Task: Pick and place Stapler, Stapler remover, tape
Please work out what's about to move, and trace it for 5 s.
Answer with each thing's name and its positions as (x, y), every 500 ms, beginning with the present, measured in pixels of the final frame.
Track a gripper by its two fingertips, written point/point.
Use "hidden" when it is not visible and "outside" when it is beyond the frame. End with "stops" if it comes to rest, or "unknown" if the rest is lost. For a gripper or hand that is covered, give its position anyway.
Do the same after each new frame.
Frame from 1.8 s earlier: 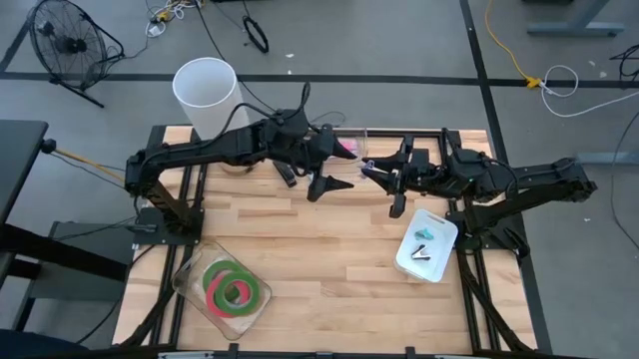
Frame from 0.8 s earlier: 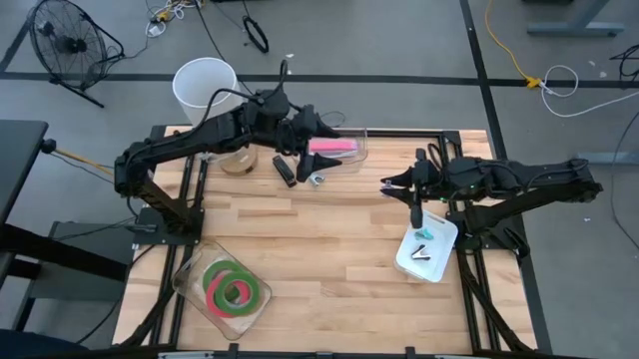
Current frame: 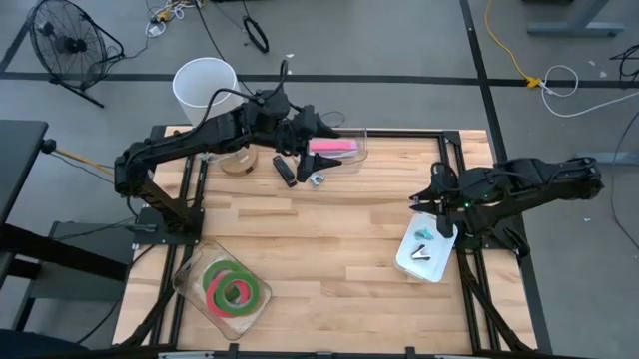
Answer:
purple binder clip: (415, 203) (412, 225) (409, 243) (409, 249) (408, 254) (407, 259) stops
robot's left gripper: (341, 137)/(341, 163) (341, 137)/(342, 163) (341, 137)/(342, 162) (341, 137)/(342, 162) (341, 137)/(342, 162) (341, 137)/(342, 163) (341, 136)/(342, 162) (339, 151)/(337, 179) (334, 169)/(330, 194) (322, 180)/(318, 203) (318, 179)/(312, 198)
robot's right gripper: (410, 206)/(410, 201) (410, 220)/(410, 214) (406, 246)/(406, 242) (414, 254)/(414, 249) (413, 258)/(414, 253) (413, 261)/(414, 251) (412, 264)/(413, 251) (398, 228)/(400, 216) (399, 206)/(402, 193) stops

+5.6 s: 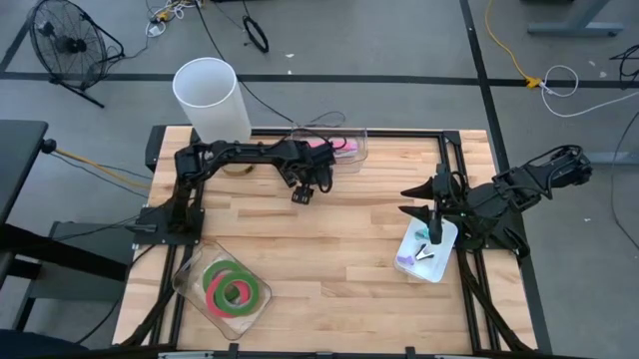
light blue binder clip: hidden hidden hidden hidden hidden hidden hidden (370, 149) (385, 166) (387, 175) (389, 182)
robot's left gripper: (316, 174)/(312, 190) (319, 177)/(315, 190) (316, 177)/(313, 186) (314, 180)/(313, 182) (313, 183)/(313, 184) (319, 193)/(319, 193) (344, 174)/(344, 174) (365, 156)/(365, 156) (376, 171)/(376, 171) (377, 179)/(377, 179) (380, 187)/(380, 187)
robot's right gripper: (398, 207)/(401, 194) (398, 207)/(400, 194) (394, 210)/(397, 197) (392, 211)/(395, 198) (392, 211)/(395, 198) (392, 211)/(394, 197) (391, 196)/(395, 182) (396, 182)/(401, 169) (404, 171)/(411, 156) (401, 182)/(405, 166) (398, 189)/(401, 175)

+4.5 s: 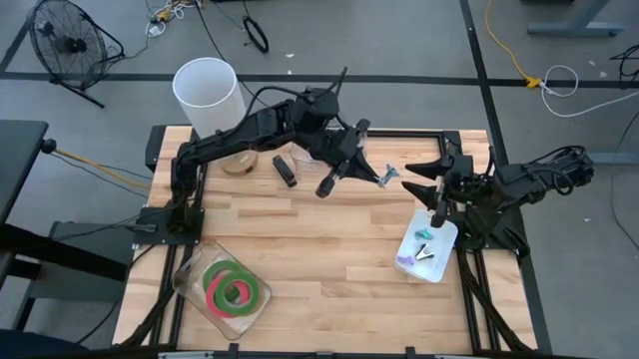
light blue binder clip: (387, 176) (389, 182) (389, 184) (387, 186) (386, 186) (388, 190) (394, 203) (400, 218) (407, 237) (410, 246) (410, 250)
robot's left gripper: (377, 180)/(377, 180) (380, 187)/(380, 187) (379, 190)/(379, 190) (378, 192)/(378, 192) (379, 190)/(378, 191) (383, 181)/(377, 194) (372, 161)/(366, 182) (351, 158)/(346, 172) (344, 164)/(343, 171) (343, 170)/(342, 175) (344, 169)/(342, 174)
robot's right gripper: (401, 182)/(405, 166) (398, 190)/(400, 175) (393, 193)/(395, 181) (394, 189)/(395, 183) (394, 184)/(394, 184) (394, 185)/(394, 185) (397, 193)/(397, 193) (405, 211)/(405, 211) (409, 229)/(409, 229) (422, 240)/(422, 240) (423, 242)/(424, 239)

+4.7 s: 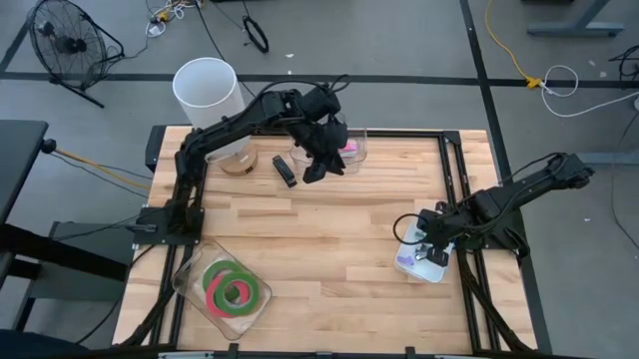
robot's left gripper: (343, 169)/(342, 175) (344, 169)/(342, 175) (344, 169)/(343, 174) (346, 169)/(345, 174) (349, 170)/(347, 176) (352, 169)/(351, 175) (354, 167)/(354, 172) (355, 167)/(354, 171) (357, 165)/(357, 166) (364, 171)/(364, 172) (365, 172)/(365, 173)
robot's right gripper: (424, 241)/(424, 241) (423, 245)/(424, 238) (398, 227)/(398, 227) (396, 191)/(396, 191) (393, 205)/(393, 205) (393, 214)/(393, 214) stops

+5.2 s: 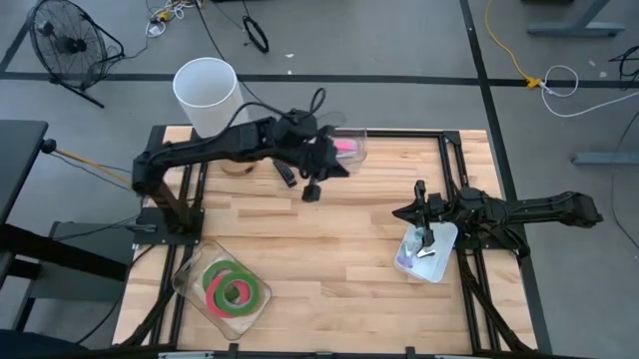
robot's left gripper: (351, 174)/(351, 176) (310, 186)/(310, 188) (287, 199)/(285, 205) (285, 188)/(280, 206) (286, 165)/(281, 185) (292, 172)/(281, 187) (294, 168)/(284, 183) (294, 169)/(285, 181) (292, 172)/(288, 179) stops

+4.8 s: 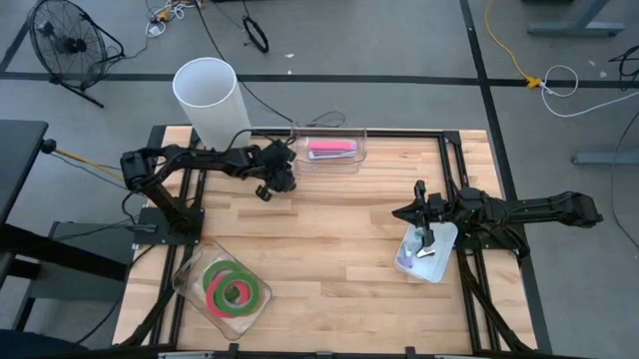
black stapler: (285, 172) (295, 166) (305, 160) (312, 155) (318, 151) (326, 146) (336, 143) (333, 156) stops
robot's left gripper: (292, 173)/(288, 180) (297, 169)/(294, 177) (309, 156)/(306, 165) (312, 150)/(309, 159) (319, 137)/(320, 147) (326, 135)/(327, 145) (338, 130)/(339, 139) (336, 147)/(336, 155) stops

